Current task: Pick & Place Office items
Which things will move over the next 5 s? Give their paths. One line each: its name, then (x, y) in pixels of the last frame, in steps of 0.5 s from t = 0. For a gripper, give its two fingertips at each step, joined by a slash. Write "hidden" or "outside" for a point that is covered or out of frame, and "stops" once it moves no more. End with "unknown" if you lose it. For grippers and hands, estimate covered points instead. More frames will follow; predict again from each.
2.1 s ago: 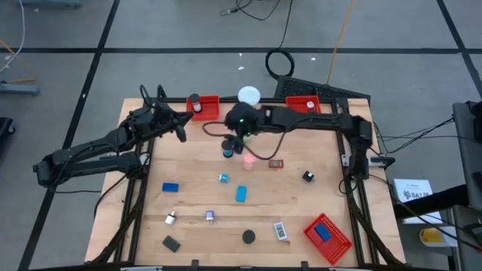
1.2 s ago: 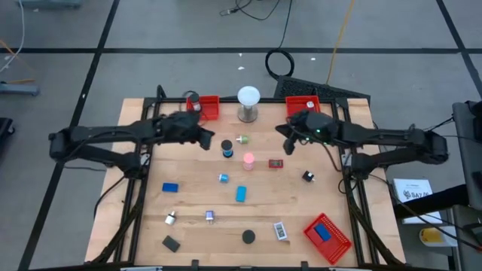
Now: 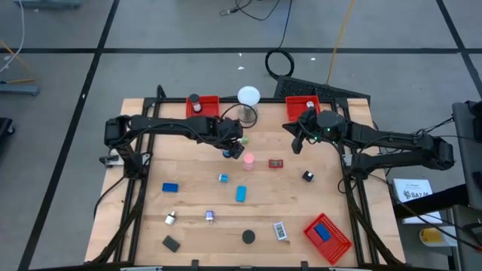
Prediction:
blue bottle with black cap: (227, 148) (227, 148) (214, 125) (208, 105) (208, 100) (207, 102) (208, 102) (208, 102) hidden (208, 102) (208, 102)
robot's left gripper: (224, 138)/(236, 147) (224, 143)/(232, 149) (207, 115)/(216, 119) (203, 97)/(211, 100) (204, 96)/(213, 99) (204, 95)/(212, 99) (203, 95)/(212, 98) (200, 89)/(212, 95) (215, 93)/(219, 99) (223, 141)/(224, 142) (226, 141)/(227, 143)

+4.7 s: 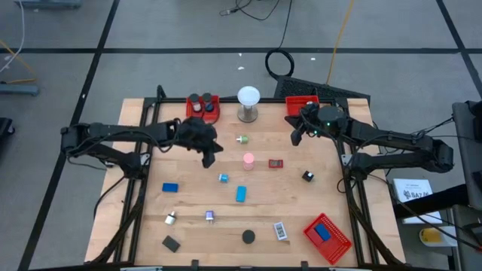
green and white charger: (242, 139) (242, 139) (242, 139) (243, 139) (244, 139) (245, 139) hidden hidden hidden hidden (214, 154)
robot's left gripper: (223, 148)/(223, 149) (230, 137)/(232, 141) (235, 135)/(237, 143) (235, 136)/(237, 143) (237, 137)/(238, 142) (241, 136)/(242, 140) (241, 139)/(241, 139) (242, 139)/(242, 139) (232, 149)/(232, 149) (210, 153)/(210, 153) (209, 154)/(209, 154)

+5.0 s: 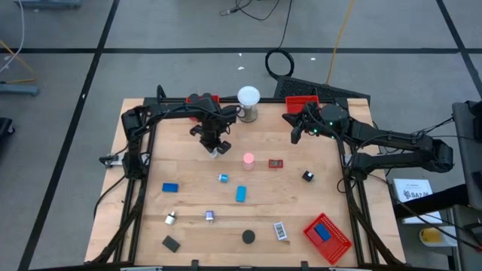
green and white charger: (214, 154) (213, 154) (212, 154) (212, 154) (212, 154) (213, 154) hidden hidden hidden hidden (265, 144)
robot's left gripper: (209, 154)/(209, 154) (210, 153)/(210, 154) (201, 142)/(205, 148) (210, 154)/(213, 160) (209, 150)/(213, 160) (216, 153)/(218, 160) (224, 140)/(227, 144) (257, 133)/(259, 138) (266, 138)/(269, 143) (265, 137)/(269, 145) (261, 128)/(264, 134)

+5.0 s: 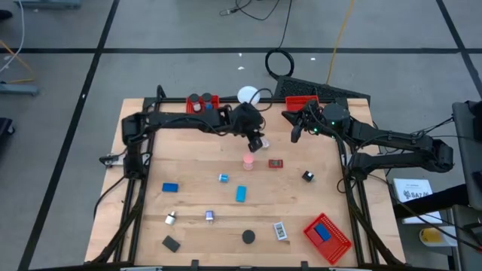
robot's left gripper: (261, 128)/(264, 134) (244, 131)/(245, 132) (231, 137)/(231, 137) (229, 140)/(229, 140) (229, 145)/(229, 145) (228, 143)/(228, 143) stops
robot's right gripper: (282, 112)/(282, 112) (282, 113)/(282, 113) (274, 123)/(274, 123) (276, 127)/(277, 127) (269, 139)/(277, 136) (263, 143)/(274, 138) (262, 146)/(271, 141) (262, 145)/(267, 142) (263, 146)/(270, 142) (264, 146)/(268, 144) (282, 124)/(288, 122)

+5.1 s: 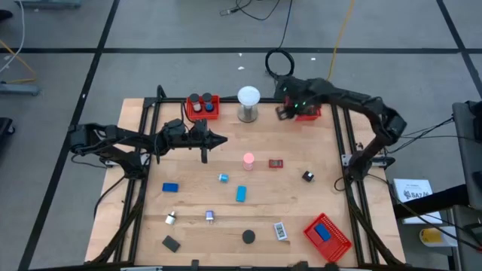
robot's left gripper: (228, 140)/(228, 140) (228, 140)/(228, 140) (228, 139)/(228, 140) (228, 140)/(228, 140) (228, 140)/(228, 140) (228, 139)/(228, 140) (228, 139)/(228, 140) (227, 134)/(227, 134) (233, 141)/(233, 142) (233, 143)/(233, 143) (218, 128)/(218, 129)
robot's right gripper: (289, 117)/(294, 115) (302, 107)/(308, 106) (302, 110)/(308, 109) (303, 110)/(308, 110) (302, 113)/(309, 112) (302, 108)/(310, 108) (292, 105)/(293, 105) (277, 125)/(277, 125) (273, 129)/(273, 129) (273, 132)/(274, 132) (284, 137)/(284, 136)

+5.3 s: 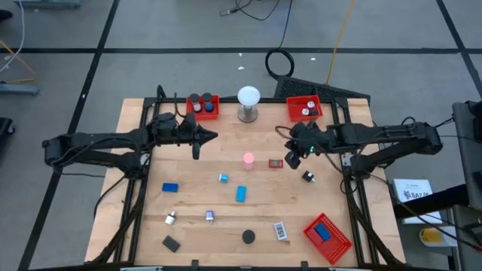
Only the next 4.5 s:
small white box: (280, 231) (280, 231) (280, 231) (280, 231) (280, 231) (280, 231) (282, 231) (296, 222) (318, 227) hidden
robot's left gripper: (218, 135)/(218, 136) (218, 138)/(218, 139) (218, 145)/(218, 146) (217, 146)/(217, 146) (216, 149)/(216, 149) (215, 149)/(215, 149) (215, 148)/(215, 149) (215, 147)/(215, 147) stops
robot's right gripper: (285, 146)/(286, 144) (282, 164)/(287, 154) (280, 175)/(286, 165) (281, 209)/(287, 206) (276, 228)/(285, 226) (274, 229)/(285, 225) (276, 225)/(283, 223) (287, 215)/(294, 212) (308, 222)/(315, 217) (322, 236)/(328, 231)

